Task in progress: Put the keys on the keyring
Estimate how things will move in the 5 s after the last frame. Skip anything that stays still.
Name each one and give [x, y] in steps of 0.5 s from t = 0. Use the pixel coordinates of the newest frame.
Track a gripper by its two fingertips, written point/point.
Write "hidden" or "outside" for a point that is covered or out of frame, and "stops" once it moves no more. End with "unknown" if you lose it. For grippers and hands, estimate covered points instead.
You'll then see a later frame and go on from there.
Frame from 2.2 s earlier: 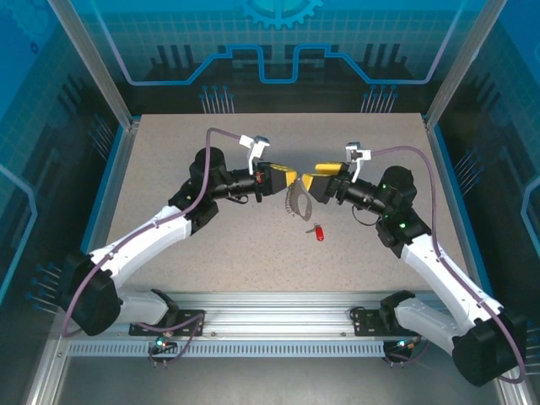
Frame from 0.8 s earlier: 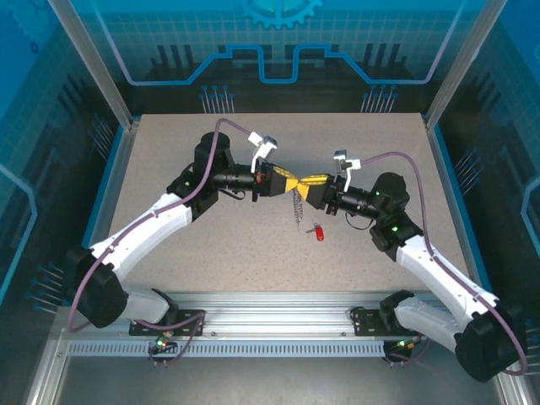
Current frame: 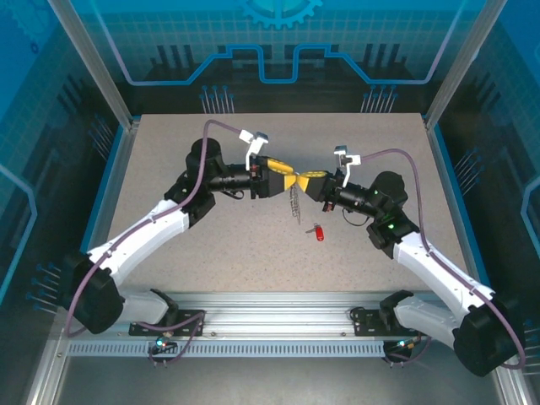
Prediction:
robot's left gripper: [292, 171]/[295, 178] [281, 164]/[286, 170] [287, 169]/[290, 173] [288, 174]/[290, 178] [292, 177]/[294, 180] [286, 172]/[290, 176] [290, 173]/[293, 176] stops

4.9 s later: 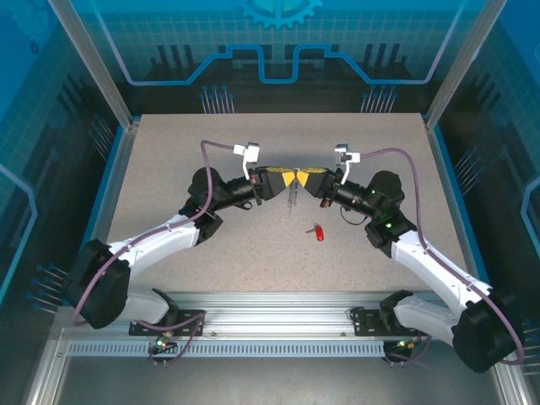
metal keyring plate with rings: [293, 192] [295, 193] [296, 194] [299, 192] [296, 190] [285, 196] [272, 203] [265, 206] stops
robot's left gripper: [293, 173]/[294, 175] [294, 174]/[295, 176] [294, 175]/[295, 176] [295, 175]/[296, 175] [296, 174]/[296, 175] [282, 184]/[282, 184] [267, 194]/[267, 194] [258, 196]/[259, 197] stops
robot's right gripper: [299, 173]/[300, 173] [300, 172]/[301, 172] [300, 172]/[300, 172] [301, 172]/[301, 172] [307, 173]/[313, 168] [323, 193]/[340, 194] [317, 222]/[335, 223] [313, 225]/[324, 223] [311, 227]/[320, 225] [313, 226]/[317, 225] [315, 225]/[315, 225]

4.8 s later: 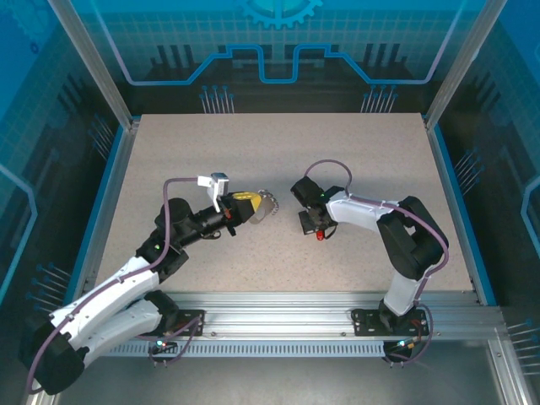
metal keyring plate with rings: [264, 207] [264, 207] [266, 205] [267, 202] [266, 199] [262, 194] stops
key with red tag: [316, 232] hidden hidden [290, 198] [285, 196] [279, 193] [276, 190] [274, 188] [271, 185] [275, 187] [280, 189]
robot's left gripper: [259, 197]/[259, 197] [259, 198]/[260, 198] [263, 198]/[263, 198] [266, 195]/[266, 195] [268, 189]/[268, 189] [265, 185]/[266, 186] stops
robot's right gripper: [315, 225]/[316, 225] [311, 216]/[312, 216] [307, 196]/[308, 196] [302, 186]/[302, 186] [289, 192]/[289, 191] [284, 186]/[284, 186] [278, 180]/[278, 180] [275, 178]/[275, 178] [275, 178]/[275, 178] [278, 180]/[279, 180] [281, 183]/[281, 183]

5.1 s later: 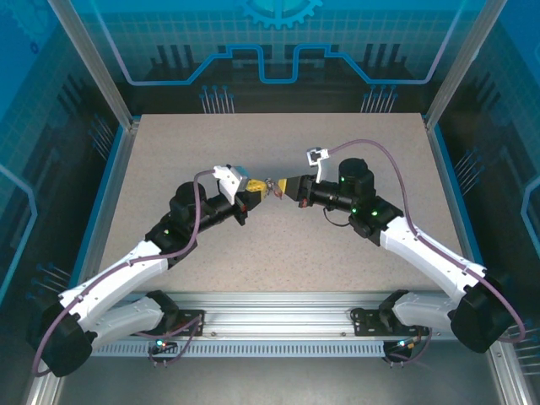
metal keyring plate with rings: [258, 193] [258, 193] [261, 192] [269, 188] [277, 184] [279, 183] [281, 185] stops
key with red tag: [278, 189] [274, 193] [273, 191] [278, 186] [284, 184] [283, 182] [288, 184] [291, 181] [289, 177] stops
robot's left gripper: [264, 185]/[265, 186] [264, 185]/[265, 185] [265, 183]/[265, 184] [268, 177]/[268, 178] [274, 173]/[274, 174] [277, 172]/[277, 173] [279, 174]/[279, 174] [278, 171]/[278, 172] [279, 168]/[279, 168] stops
robot's right gripper: [281, 183]/[281, 182] [275, 188]/[276, 188] [283, 194]/[287, 193] [293, 180]/[298, 178] [285, 175]/[289, 171] [283, 172]/[286, 169] [283, 170]/[284, 170] [300, 165]/[303, 161] [291, 166]/[295, 162] [289, 165]/[291, 163] [289, 164]/[289, 164]

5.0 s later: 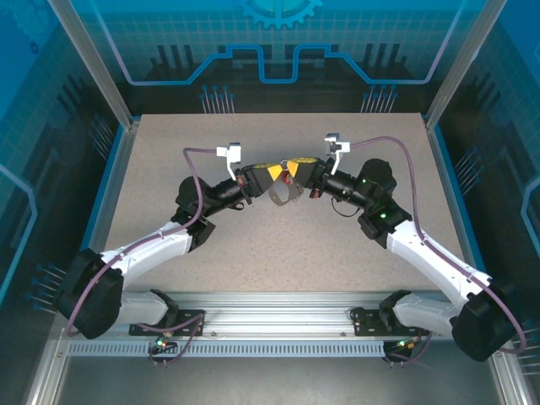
metal keyring plate with rings: [285, 185] [280, 185] [278, 186] [284, 189] [280, 191] [277, 192] [280, 190] [281, 186] [276, 181] stops
robot's left gripper: [280, 167]/[280, 168] [262, 160]/[267, 166] [268, 158]/[275, 168] [273, 162]/[279, 171] [276, 166]/[280, 173] [279, 170]/[280, 172] [280, 168]/[280, 169] [276, 162]/[276, 163] [275, 159]/[275, 159] stops
robot's right gripper: [289, 164]/[289, 164] [288, 164]/[288, 163] [285, 165]/[285, 165] [284, 168]/[284, 168] [283, 168]/[284, 168] [283, 168]/[283, 167] [283, 166]/[284, 165] [298, 167]/[303, 162] [291, 171]/[298, 165] [286, 173]/[292, 165] [282, 174]/[283, 170]

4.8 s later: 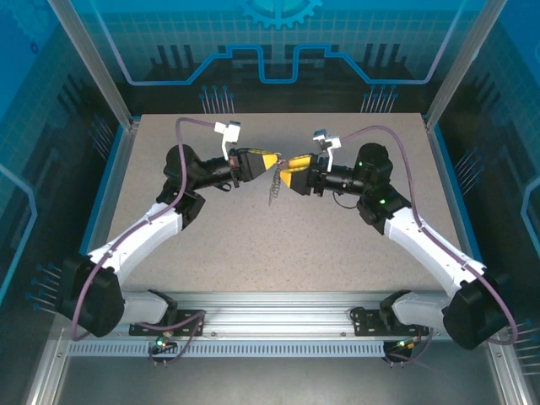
metal keyring plate with rings: [275, 180] [273, 180] [269, 177] [266, 173] [270, 178] [270, 172] [271, 171] [274, 169] [275, 168] [274, 166] [270, 163]
key with red tag: [283, 169] [281, 171] [277, 172] [272, 174] [278, 172] [278, 165] [279, 163] [280, 162] [280, 160] [278, 157] [273, 153]
robot's left gripper: [276, 157]/[276, 157] [276, 156]/[276, 157] [276, 157]/[276, 157] [276, 157]/[276, 157] [274, 156]/[274, 156] [270, 149]/[270, 149] [271, 148]/[271, 148] [273, 149]/[273, 149] [271, 144]/[272, 144] [268, 142]/[269, 142] [264, 140]/[264, 140]
robot's right gripper: [282, 174]/[286, 165] [281, 174]/[281, 174] [282, 178]/[283, 178] [270, 180]/[270, 180] [274, 185]/[275, 183] [285, 202]/[294, 194] [288, 191]/[309, 189] [295, 183]/[320, 185] [300, 179]/[323, 182] [296, 170]/[311, 171] [297, 156]/[307, 156]

